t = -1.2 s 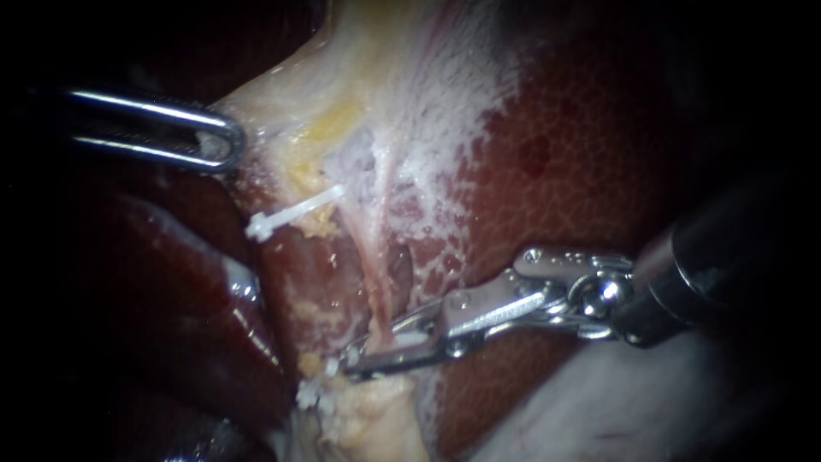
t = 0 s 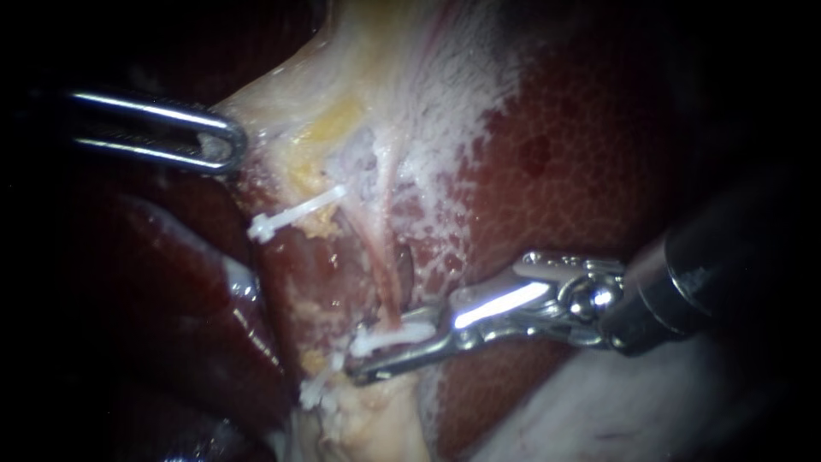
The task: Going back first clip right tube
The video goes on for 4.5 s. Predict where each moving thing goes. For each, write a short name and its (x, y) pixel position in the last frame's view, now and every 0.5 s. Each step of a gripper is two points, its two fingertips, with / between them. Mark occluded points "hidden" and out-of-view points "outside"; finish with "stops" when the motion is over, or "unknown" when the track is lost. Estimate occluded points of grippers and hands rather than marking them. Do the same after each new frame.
white surgical clip: (393, 338) (385, 333) (381, 339) (379, 337) (386, 322) (385, 336) (385, 340) (386, 342) (388, 343) (397, 340)
left gripper: (245, 142)/(241, 155) (244, 143)/(240, 156) (246, 144)/(242, 157) (248, 145)/(244, 158) (248, 146)/(244, 159) (245, 145)/(241, 158) (244, 146)/(240, 159) (246, 150)/(242, 163) (249, 152)/(245, 165) (278, 170)/(273, 183)
right gripper: (359, 332)/(353, 377) (365, 315)/(355, 375) (358, 322)/(346, 389) (354, 323)/(347, 397) (358, 308)/(362, 388) (367, 306)/(378, 382) (397, 297)/(406, 376) (470, 253)/(482, 338) (496, 238)/(511, 328) (499, 238)/(514, 329)

